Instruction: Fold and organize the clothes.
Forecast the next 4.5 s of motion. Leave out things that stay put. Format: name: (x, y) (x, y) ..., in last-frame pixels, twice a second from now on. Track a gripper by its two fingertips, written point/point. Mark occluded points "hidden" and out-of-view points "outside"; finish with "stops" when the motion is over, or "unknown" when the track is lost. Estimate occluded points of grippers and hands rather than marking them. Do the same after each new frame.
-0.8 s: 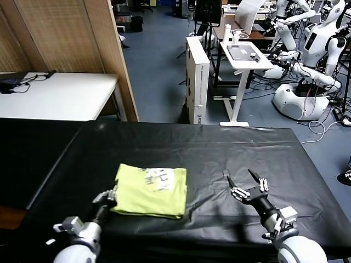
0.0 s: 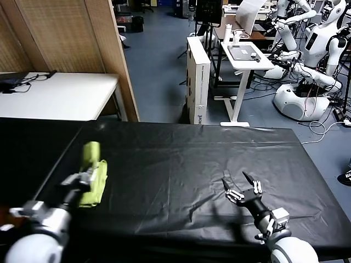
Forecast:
lime green T-shirt: (93, 176) (112, 180) (130, 183) (145, 186) (151, 186) (174, 187) (179, 187) (184, 186) stops
robot's left gripper: (93, 162)/(95, 162) (164, 177)/(166, 177) (152, 171)/(172, 173) (131, 166)/(152, 169) (116, 164)/(138, 166) (106, 162)/(128, 163) (103, 164)/(125, 164) (102, 172)/(124, 172) (97, 189)/(121, 188) (97, 198)/(121, 199)
robot's right gripper: (244, 173)/(223, 179) (240, 175)/(219, 182) (216, 178)/(197, 181) (187, 190)/(167, 194) (177, 192)/(175, 192) (216, 185)/(214, 185) (238, 183)/(218, 185) (254, 179)/(231, 181) (266, 188)/(239, 191) (273, 199)/(245, 202)

